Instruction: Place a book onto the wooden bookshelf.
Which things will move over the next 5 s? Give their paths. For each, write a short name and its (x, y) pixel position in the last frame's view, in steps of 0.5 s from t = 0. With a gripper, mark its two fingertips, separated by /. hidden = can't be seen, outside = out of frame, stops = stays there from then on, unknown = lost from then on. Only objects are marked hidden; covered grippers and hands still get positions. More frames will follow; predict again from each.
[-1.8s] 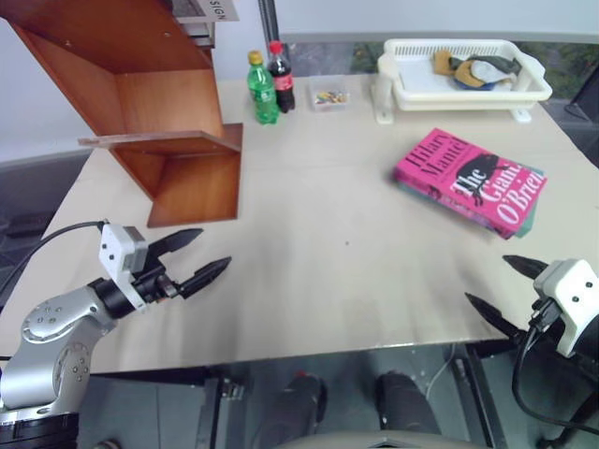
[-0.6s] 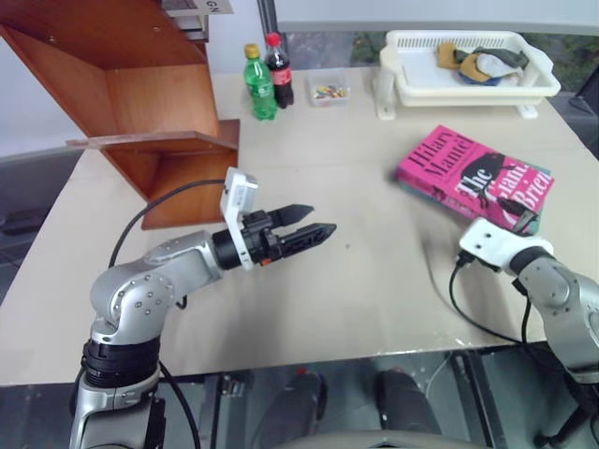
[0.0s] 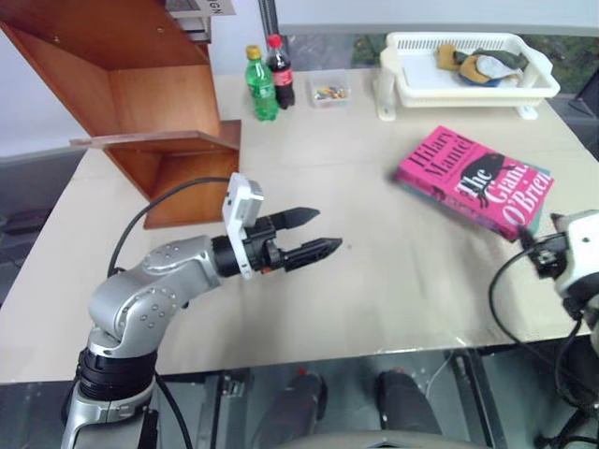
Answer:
pink book: (475, 180) (475, 180) (471, 180) (465, 179) (461, 179) (460, 179) (448, 175) stops
teal book: (474, 187) (474, 187) (473, 187) (470, 186) (466, 185) (465, 184) (458, 184) stops
left gripper: (320, 211)/(343, 241) (329, 217)/(347, 260) (333, 219)/(349, 268) (334, 219)/(350, 266) (342, 212)/(356, 256) (343, 204)/(357, 248) (332, 205)/(348, 245) (356, 204)/(372, 228) (409, 201)/(418, 199) (425, 200)/(431, 188) (424, 200)/(430, 189)
right gripper: (519, 225)/(551, 214) (521, 229)/(541, 222) (518, 231)/(529, 227) (521, 236)/(530, 234) (528, 250)/(535, 248) (533, 243)/(538, 239) (505, 233)/(510, 229) (473, 238)/(491, 229) (451, 246)/(491, 228) (447, 246)/(499, 224) (465, 244)/(512, 232)

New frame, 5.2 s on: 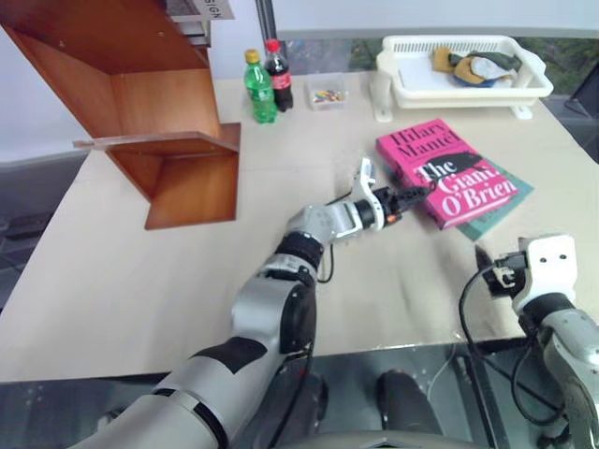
pink book: (446, 173) (440, 172) (430, 167) (432, 166) (435, 166) (436, 166) (437, 166) (440, 167) (437, 158) (423, 138) (429, 82)
teal book: (457, 185) (451, 183) (445, 178) (448, 178) stops
left gripper: (426, 199)/(431, 189) (366, 202)/(371, 200) (353, 200)/(357, 199) (370, 194)/(374, 189) (398, 190)/(404, 179) (415, 187)/(421, 174) (413, 188)/(418, 178) (413, 189)/(416, 181) (402, 182)/(404, 174) (385, 171)/(387, 163) (347, 113)/(350, 121)
right gripper: (475, 244)/(518, 238) (485, 235)/(504, 229) (440, 232)/(449, 230) (432, 237)/(447, 229) (437, 242)/(467, 225) (442, 244)/(482, 222) (447, 245)/(488, 224) (448, 243)/(490, 223) (440, 240)/(481, 220) (432, 236)/(470, 214) (428, 224)/(462, 199)

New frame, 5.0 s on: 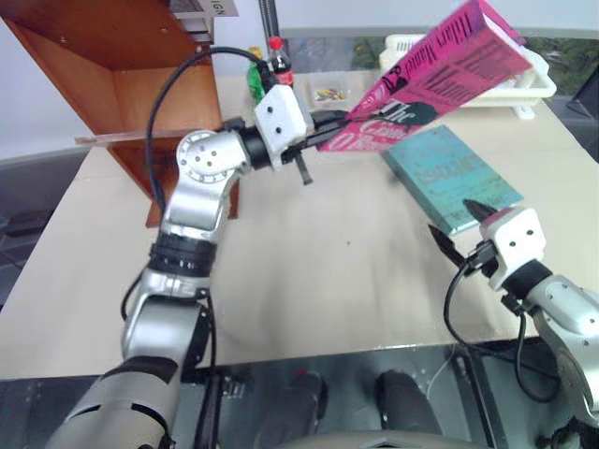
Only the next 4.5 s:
pink book: (429, 82) (343, 56) (206, 104) (135, 120) (120, 125) (120, 128) (133, 124) (134, 118) (116, 113) (122, 125)
teal book: (451, 181) (445, 177) (437, 175) (435, 175) (431, 175) (432, 175) (444, 178) (446, 179) (441, 178) (439, 178)
left gripper: (347, 113)/(350, 121) (273, 51)/(274, 59) (144, 87)/(143, 96) (60, 114)/(60, 124) (32, 123)/(35, 134) (19, 123)/(25, 134) (201, 173)/(206, 178) (288, 133)/(294, 131) (232, 112)/(241, 110) (259, 181)/(279, 189)
right gripper: (428, 224)/(462, 199) (403, 208)/(435, 183) (378, 181)/(406, 148) (368, 179)/(392, 138) (365, 184)/(386, 141) (363, 184)/(383, 142) (366, 190)/(387, 149) (376, 196)/(399, 159) (379, 200)/(405, 164) (388, 229)/(416, 191)

